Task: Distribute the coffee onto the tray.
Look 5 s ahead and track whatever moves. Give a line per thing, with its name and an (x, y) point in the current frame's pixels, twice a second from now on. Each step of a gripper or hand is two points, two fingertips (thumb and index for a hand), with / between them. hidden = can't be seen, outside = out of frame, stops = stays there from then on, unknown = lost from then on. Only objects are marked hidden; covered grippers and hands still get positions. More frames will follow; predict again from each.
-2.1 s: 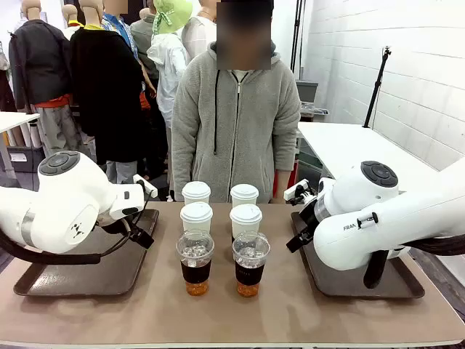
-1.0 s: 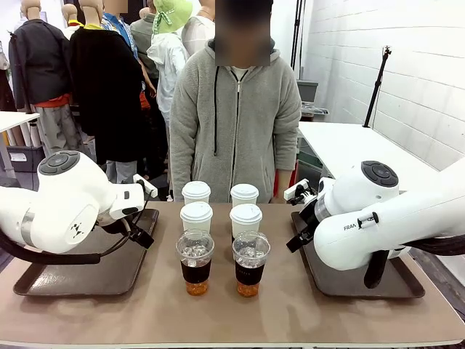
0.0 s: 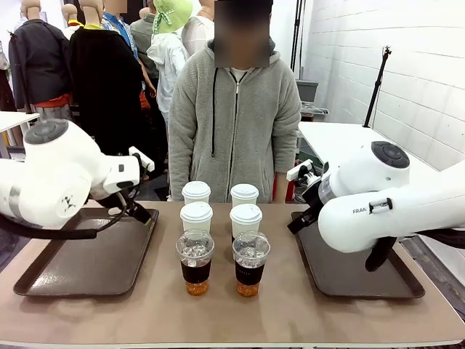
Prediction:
white lidded paper cup: (246, 233) (246, 233) (246, 233) (246, 233) (246, 233) (246, 233) (246, 233) (246, 233) (246, 232) (246, 217) (234, 176)
hand on the right: (272, 207)/(277, 216) (273, 207)/(277, 216) (272, 207)/(276, 216) (272, 207)/(275, 216) (271, 207)/(275, 216) (271, 204)/(275, 214) (268, 195)/(273, 204) (256, 170)/(265, 180) (244, 191)/(256, 206) (238, 187)/(251, 204) (230, 147)/(235, 157)
robot's left gripper: (148, 222)/(125, 206) (147, 201)/(126, 184) (146, 197)/(126, 179) (149, 192)/(138, 175) (144, 193)/(134, 178) stops
robot's right gripper: (313, 216)/(291, 229) (317, 201)/(295, 215) (319, 198)/(298, 211) (323, 189)/(308, 201) (321, 192)/(309, 203) stops

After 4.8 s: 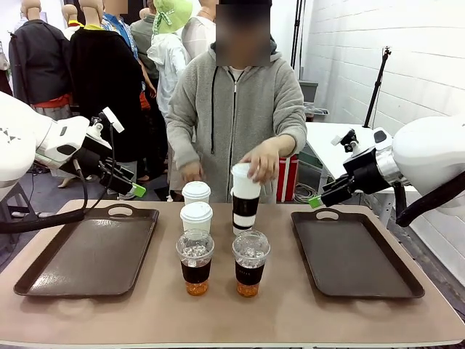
white lidded paper cup: (246, 194) (216, 150) (202, 143) (167, 156) (123, 185) (87, 209) (82, 212) stops
hand on the left: (203, 177)/(198, 185) (203, 125)/(198, 142) (192, 119)/(198, 140) (151, 133)/(159, 154) (124, 170)/(113, 177) (103, 198)/(78, 193) (101, 194)/(87, 184) outside outside outside outside
hand on the right: (239, 162)/(249, 177) (217, 124)/(213, 127) (206, 120)/(195, 115) (242, 129)/(246, 142) (259, 169)/(264, 179) (274, 202)/(280, 209) (277, 202)/(283, 209) (283, 204)/(287, 212) (284, 206)/(288, 215) (280, 206)/(284, 215) (276, 206)/(280, 215)
robot's right gripper: (324, 191)/(311, 203) (321, 195)/(310, 209) (310, 212)/(310, 231) (302, 220)/(307, 242) (304, 221)/(308, 243) (299, 228)/(303, 249) (288, 242)/(293, 264) (277, 250)/(281, 272) (269, 253)/(273, 275) (263, 255)/(268, 277) (259, 253)/(264, 275)

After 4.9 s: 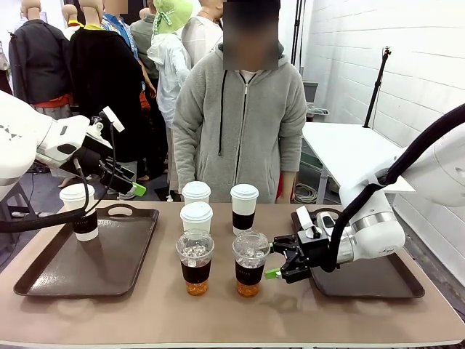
white lidded paper cup: (197, 230) (197, 230) (197, 230) (197, 230) (197, 230) (197, 216) (193, 178) (171, 160) (138, 171) (110, 182) (101, 191)
clear iced coffee cup: (250, 264) (250, 264) (248, 264) (248, 264) (246, 263) (246, 262) (246, 262) (254, 251) (289, 230) (320, 219) (323, 219)
hand on the left: outside outside (186, 164)/(178, 172) (209, 174)/(178, 180) (211, 193)/(185, 208) (211, 188)/(190, 206) (203, 146)/(186, 161) (181, 132)/(160, 143) (150, 152)/(127, 157) (122, 165)/(100, 165) (112, 172)/(89, 172)
robot's right gripper: (260, 253)/(265, 274) (254, 255)/(260, 276) (246, 257)/(252, 278) (244, 258)/(250, 278) (241, 259)/(245, 274) (241, 260)/(244, 273) (241, 259)/(244, 273) (247, 250)/(250, 262) (282, 221)/(286, 231) (319, 216)/(324, 226) (320, 217)/(325, 227)

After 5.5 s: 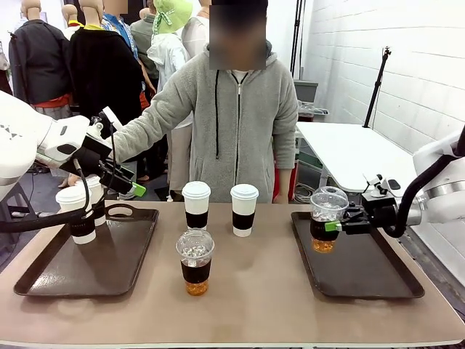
hand on the left: (102, 180)/(78, 180) (101, 179)/(77, 180) outside outside outside outside outside outside (231, 176)/(220, 184) (252, 177)/(241, 185) (257, 185)/(250, 193)
robot's right gripper: (320, 218)/(325, 227) (321, 208)/(323, 217) (321, 210)/(322, 218) (322, 209)/(322, 216) (320, 211)/(320, 217) (319, 211)/(319, 218) (322, 212)/(321, 221) (332, 216)/(330, 225) (342, 219)/(340, 228) stops

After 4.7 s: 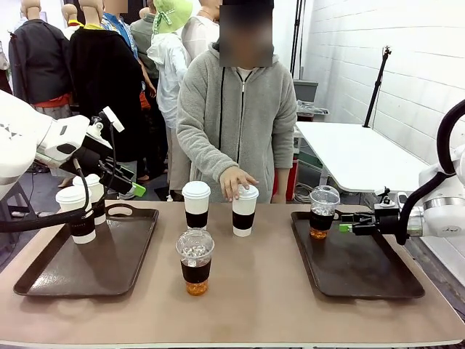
white lidded paper cup: (244, 210) (246, 206) (238, 187) (197, 171) (141, 184) (120, 213) (118, 218) stops
hand on the left: (258, 182)/(247, 189) (257, 182)/(249, 191) (245, 168)/(237, 178) (206, 152)/(194, 160) (157, 163)/(136, 167) (136, 192)/(112, 195) (134, 201)/(105, 202) outside outside outside outside
hand on the right: (271, 203)/(276, 213) (271, 203)/(276, 213) (272, 203)/(277, 213) (273, 205)/(278, 214) (273, 206)/(278, 215) (274, 205)/(278, 214) (276, 205)/(280, 214) (280, 206)/(284, 215) stops
robot's right gripper: (342, 220)/(340, 228) (342, 220)/(340, 228) (340, 228)/(340, 238) (329, 233)/(332, 248) (307, 239)/(312, 256) (293, 240)/(297, 256) (293, 240)/(298, 256) (288, 239)/(291, 255) (270, 243)/(272, 260) (254, 245)/(253, 262) (247, 249)/(248, 268)

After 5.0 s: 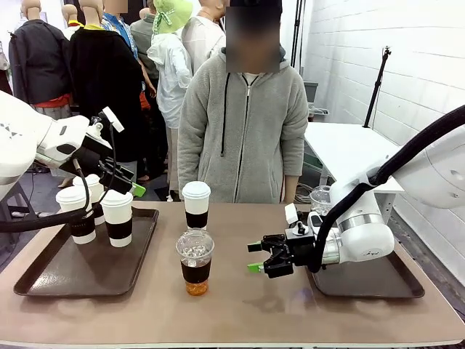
white lidded paper cup: (196, 207) (196, 207) (196, 207) (196, 207) (199, 205) (210, 197) (222, 188) (203, 182) (168, 180) (136, 187) (129, 195)
hand on the left: outside outside (185, 196)/(179, 201) (189, 181)/(175, 195) (196, 181)/(175, 204) (207, 174)/(195, 193) (219, 166)/(215, 182) (198, 160)/(196, 176) (170, 159)/(156, 171) (149, 170)/(121, 169) (142, 182)/(116, 174)
hand on the right: (282, 207)/(286, 217) (278, 206)/(283, 216) (272, 206)/(277, 215) (271, 205)/(276, 214) (272, 204)/(276, 213) outside outside outside outside outside outside
robot's right gripper: (247, 249)/(248, 268) (247, 249)/(248, 268) (241, 252)/(242, 271) (226, 253)/(227, 273) (217, 250)/(215, 271) (207, 254)/(205, 274) (199, 254)/(198, 275) (193, 254)/(191, 274) (187, 255)/(185, 275) (183, 262)/(182, 279) (182, 263)/(181, 279)

